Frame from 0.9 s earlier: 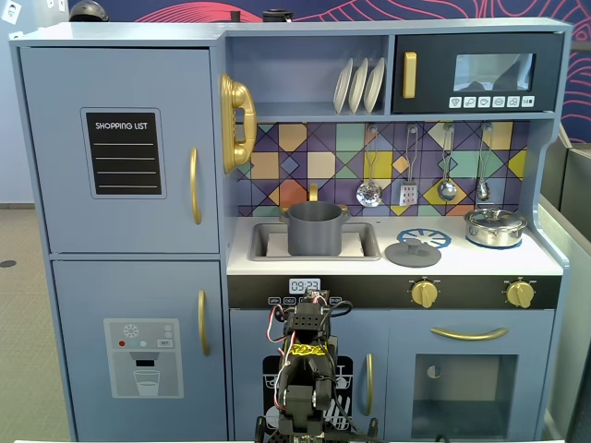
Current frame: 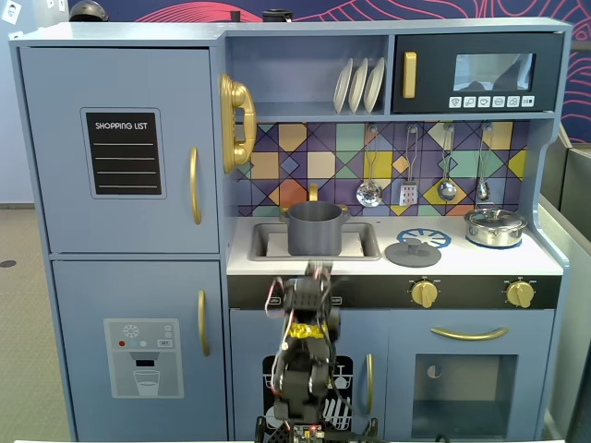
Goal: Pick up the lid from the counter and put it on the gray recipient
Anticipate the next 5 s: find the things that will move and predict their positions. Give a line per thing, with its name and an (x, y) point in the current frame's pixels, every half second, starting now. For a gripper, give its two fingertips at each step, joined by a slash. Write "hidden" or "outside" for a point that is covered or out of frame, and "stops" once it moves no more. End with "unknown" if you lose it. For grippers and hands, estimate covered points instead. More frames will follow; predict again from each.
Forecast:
gray round lid: (413, 254) (413, 254) (413, 254) (413, 254) (409, 243) (400, 217) (391, 190) (339, 181) (315, 187) (313, 194) (315, 199)
black robot gripper: (313, 291)/(321, 291) (353, 267)/(369, 266) (387, 247)/(409, 246) (401, 247)/(422, 245) (405, 235)/(424, 234) (395, 208)/(410, 207) (384, 180)/(395, 181) (334, 170)/(344, 170) (310, 176)/(320, 176) (309, 183)/(319, 183) (310, 189)/(320, 189)

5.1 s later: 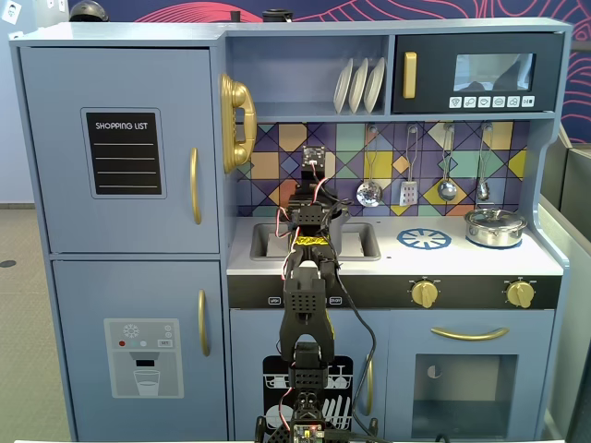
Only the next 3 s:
black robot gripper: (310, 190)/(320, 190) (310, 194)/(322, 194) (310, 198)/(323, 198) (309, 196)/(327, 197) (306, 237)/(321, 237) (306, 278)/(318, 278) (308, 320)/(316, 320)

